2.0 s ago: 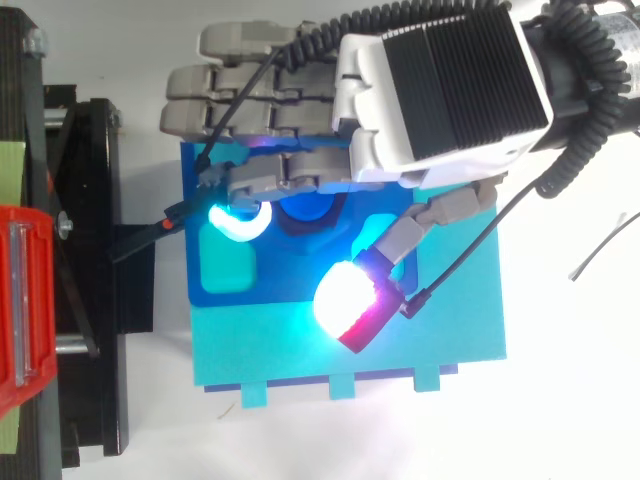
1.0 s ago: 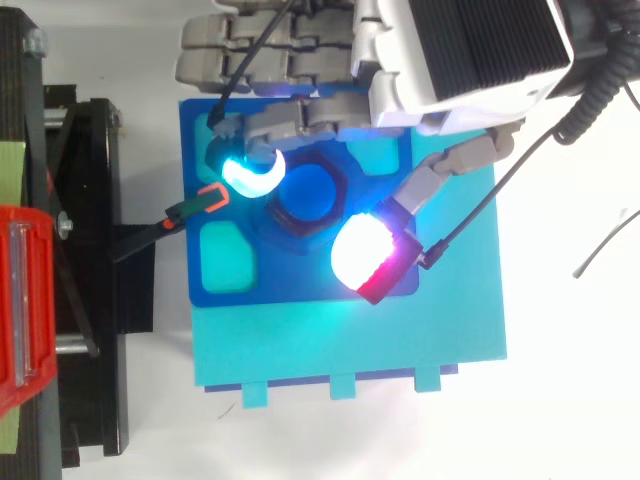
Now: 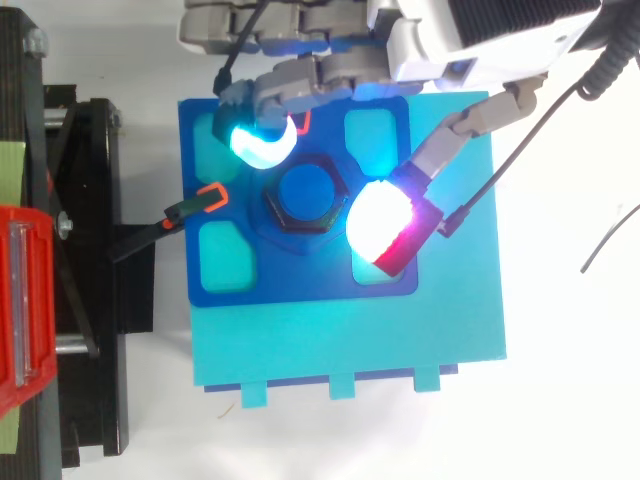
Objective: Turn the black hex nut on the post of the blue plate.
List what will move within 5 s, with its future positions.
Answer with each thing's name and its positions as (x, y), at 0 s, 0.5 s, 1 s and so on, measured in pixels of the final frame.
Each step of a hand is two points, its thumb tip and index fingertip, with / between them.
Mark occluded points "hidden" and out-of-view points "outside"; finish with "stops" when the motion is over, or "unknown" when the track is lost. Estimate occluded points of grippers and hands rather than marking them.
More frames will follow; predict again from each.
five-fingered robot hand: (374, 223)/(264, 148) (348, 256)/(244, 177) (323, 290)/(225, 206) (297, 323)/(205, 235) (299, 321)/(204, 235) (305, 311)/(210, 226) (318, 297)/(224, 212) (330, 282)/(237, 198) (333, 252)/(239, 167) (339, 211)/(241, 125) (337, 252)/(237, 162)

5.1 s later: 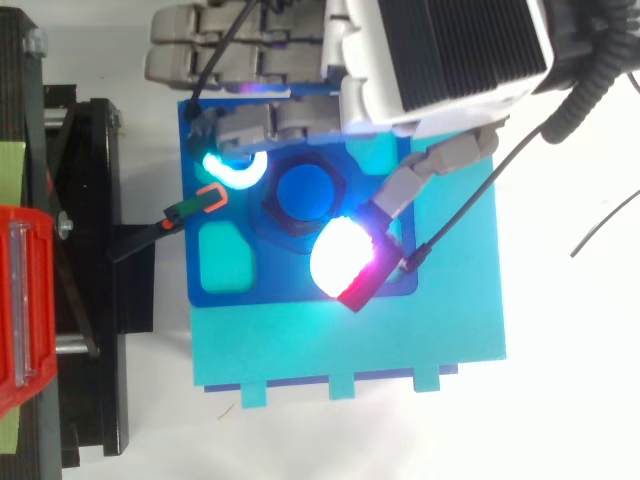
five-fingered robot hand: (336, 260)/(236, 169) (314, 307)/(214, 212) (305, 329)/(204, 232) (310, 323)/(210, 227) (320, 305)/(222, 213) (329, 288)/(233, 199) (341, 264)/(243, 179) (358, 232)/(256, 151) (369, 211)/(266, 133) (357, 256)/(249, 175) (345, 301)/(232, 216)

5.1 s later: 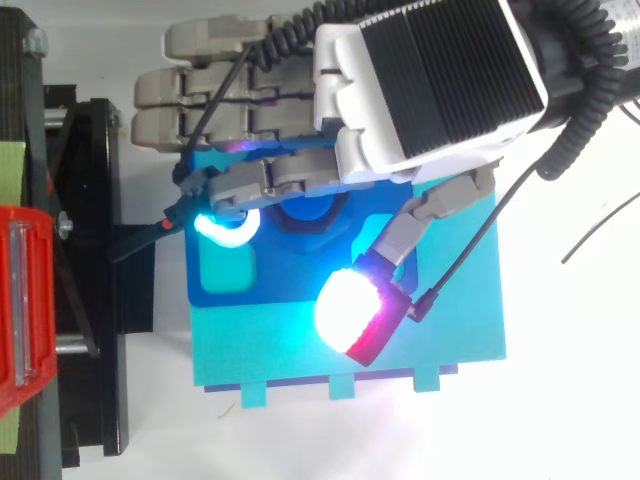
five-fingered robot hand: (342, 313)/(228, 227) (344, 292)/(235, 209) (346, 273)/(240, 193) (356, 260)/(245, 182) (371, 240)/(256, 167) (382, 212)/(272, 140) (382, 214)/(262, 139) (385, 246)/(255, 168) (382, 273)/(246, 197) (360, 281)/(229, 220) (337, 290)/(212, 243)

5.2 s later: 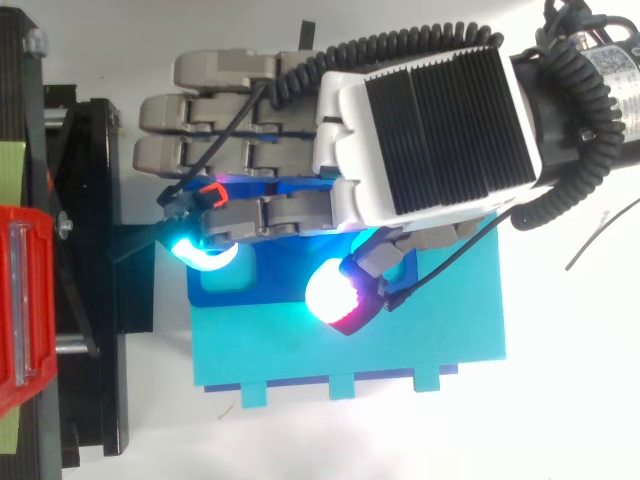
five-fingered robot hand: (328, 293)/(205, 252) (331, 288)/(221, 249) (327, 287)/(228, 241) (324, 285)/(226, 237) (321, 271)/(233, 228) (318, 265)/(233, 222) (318, 264)/(233, 221) (319, 262)/(239, 220) (319, 259)/(241, 217) stops

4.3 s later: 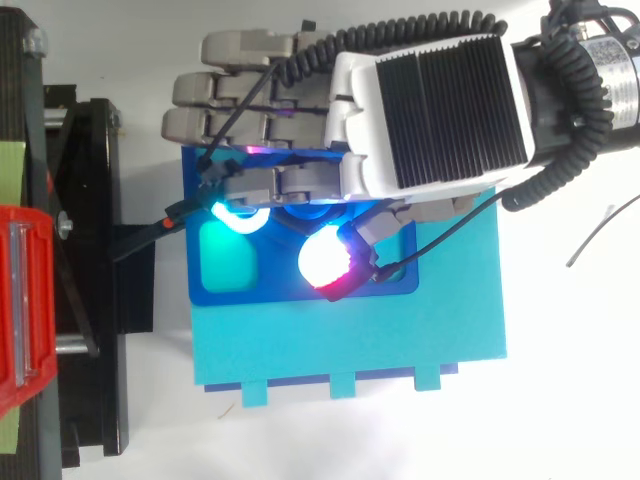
five-fingered robot hand: (321, 258)/(242, 215) (323, 259)/(239, 214) (325, 261)/(236, 213) (331, 275)/(225, 219) (396, 263)/(283, 199) (484, 245)/(362, 170) (517, 241)/(381, 157) (516, 245)/(368, 160) (516, 246)/(368, 165) (516, 246)/(373, 168) (516, 246)/(373, 168)

